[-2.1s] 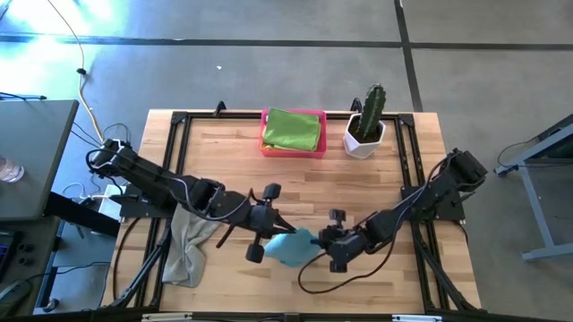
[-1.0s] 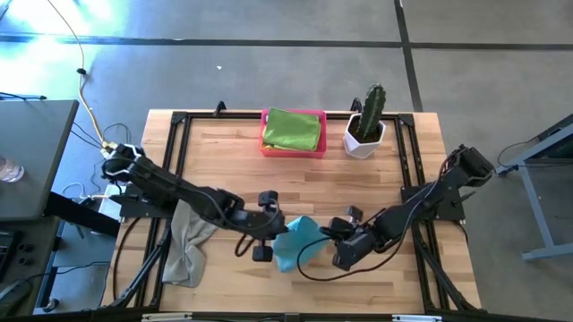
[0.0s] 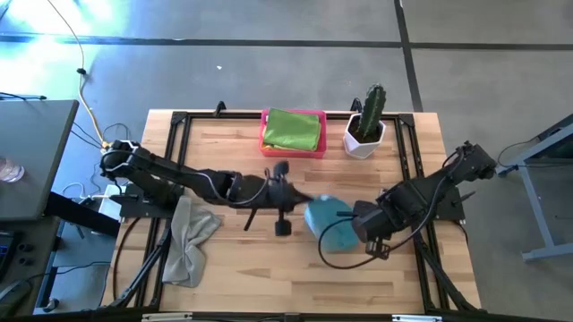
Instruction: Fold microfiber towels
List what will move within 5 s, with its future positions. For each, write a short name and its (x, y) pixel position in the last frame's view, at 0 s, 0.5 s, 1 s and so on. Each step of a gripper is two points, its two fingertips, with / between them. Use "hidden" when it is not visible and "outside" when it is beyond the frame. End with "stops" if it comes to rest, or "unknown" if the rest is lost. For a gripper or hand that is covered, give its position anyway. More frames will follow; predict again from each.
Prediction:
blue microfiber towel: (332, 223) (342, 234) (335, 199) (312, 200) (317, 198) (316, 169) (311, 158) (308, 184) (306, 210) (303, 218) (304, 215)
robot's left gripper: (313, 202)/(313, 202) (312, 216)/(312, 216) (303, 149)/(303, 150) (283, 202)/(283, 202) (290, 201)/(290, 201) (295, 153)/(295, 153) (272, 125)/(272, 125) (279, 230)/(279, 230) (281, 256)/(281, 256) (279, 230)/(279, 230) (271, 205)/(271, 205)
robot's right gripper: (375, 231)/(375, 231) (384, 246)/(384, 246) (367, 214)/(367, 214) (369, 215)/(369, 215) (372, 194)/(372, 194) (353, 145)/(353, 145) (359, 117)/(359, 117) (343, 219)/(343, 219) (342, 243)/(342, 243) (339, 219)/(339, 219) (334, 198)/(334, 197)

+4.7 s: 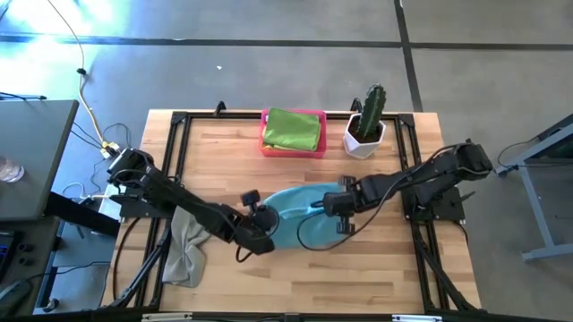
robot's left gripper: (275, 218)/(275, 218) (271, 202)/(271, 202) (271, 197)/(271, 197) (268, 197)/(268, 197) (265, 198)/(268, 203) (261, 198)/(264, 206) (270, 217)/(269, 227) (276, 226)/(276, 236) (268, 232)/(269, 242) (279, 253)/(278, 263) (273, 238)/(273, 248)
robot's right gripper: (336, 209)/(336, 209) (334, 197)/(335, 194) (341, 182)/(344, 177) (327, 202)/(329, 197) (328, 204)/(331, 199) (330, 212)/(333, 207) (339, 217)/(341, 211) (329, 228)/(331, 223) (315, 230)/(318, 226) (315, 231)/(319, 227) (315, 234)/(319, 231)

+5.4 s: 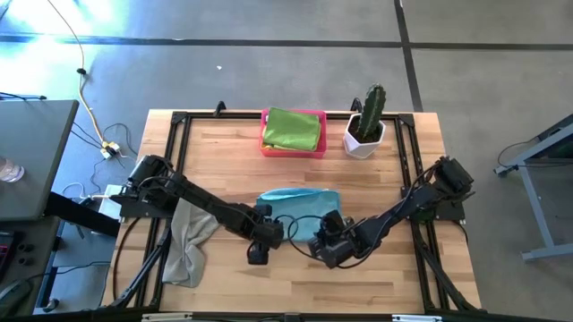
blue microfiber towel: (299, 216) (299, 216) (307, 213) (310, 212) (309, 224) (315, 234) stops
robot's left gripper: (270, 234)/(269, 244) (267, 234)/(267, 244) (279, 262)/(277, 272) (277, 249)/(275, 259) (260, 247)/(258, 258) (267, 254)/(262, 264) (276, 264)/(270, 273) (276, 264)/(270, 273) (282, 271)/(274, 279) (291, 266)/(284, 274) (287, 254)/(280, 261)
robot's right gripper: (314, 233)/(319, 231) (311, 239)/(315, 236) (328, 223)/(331, 219) (303, 229)/(307, 226) (296, 246)/(299, 242) (319, 265)/(321, 259) (322, 287)/(321, 281) (320, 294)/(318, 283) (310, 309)/(306, 295) (324, 298)/(321, 285) (322, 284)/(320, 272)

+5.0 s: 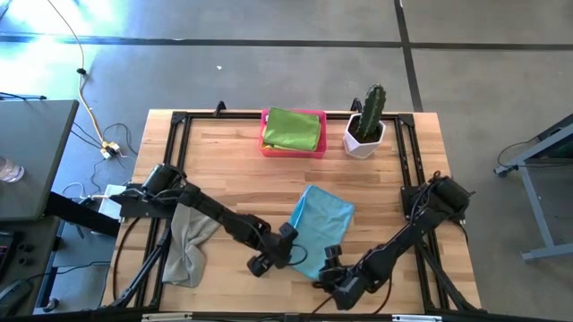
blue microfiber towel: (319, 233) (319, 234) (307, 245) (298, 248) (296, 242) (295, 239) (295, 236) (294, 234) stops
robot's left gripper: (287, 254)/(280, 261) (286, 255)/(283, 260) (284, 267)/(284, 268) (284, 286)/(284, 287) (281, 241)/(281, 242) (279, 228)/(279, 229) (279, 223)/(278, 229) (279, 213)/(278, 222) (279, 210)/(278, 219) (267, 194)/(266, 202) (262, 201)/(260, 210)
robot's right gripper: (322, 284)/(320, 272) (319, 281)/(318, 270) (318, 279)/(318, 279) (316, 284)/(316, 283) (318, 238)/(318, 238) (316, 226)/(316, 224) (315, 227)/(318, 217) (323, 223)/(327, 215) (307, 229)/(312, 220) (325, 222)/(330, 214) (342, 214)/(347, 205)

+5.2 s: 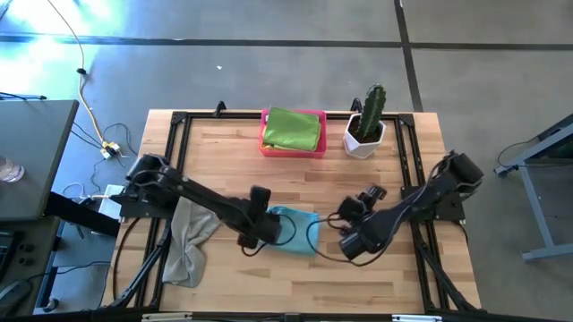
robot's left gripper: (262, 209)/(259, 218) (274, 225)/(273, 235) (273, 234)/(274, 243) (283, 234)/(284, 243) (273, 242)/(274, 251) (262, 238)/(267, 245) (266, 235)/(271, 241) (268, 233)/(273, 239) (269, 233)/(274, 239) (267, 239)/(273, 244) (272, 235)/(279, 240)
robot's right gripper: (349, 204)/(355, 196) (325, 217)/(331, 210) (314, 227)/(324, 221) (322, 224)/(333, 216) (352, 208)/(362, 197) (347, 210)/(354, 200) (351, 206)/(357, 196) (352, 198)/(356, 189) stops

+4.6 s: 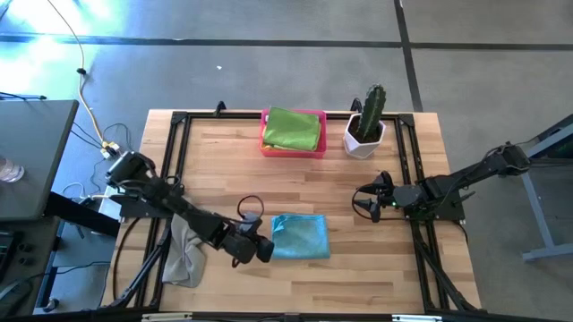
blue microfiber towel: (300, 236) (300, 236) (301, 237) (305, 239) (312, 240) (324, 216) (330, 172) (313, 130) (304, 129) (295, 129) (289, 129)
robot's left gripper: (267, 240)/(273, 244) (273, 233)/(280, 237) (277, 224)/(287, 231) (284, 228)/(292, 235) (292, 233)/(292, 233) (312, 221)/(312, 222) (322, 161)/(322, 162) (297, 117)/(297, 117) (275, 119)/(276, 120) (269, 118)/(274, 123) (263, 102)/(271, 113)

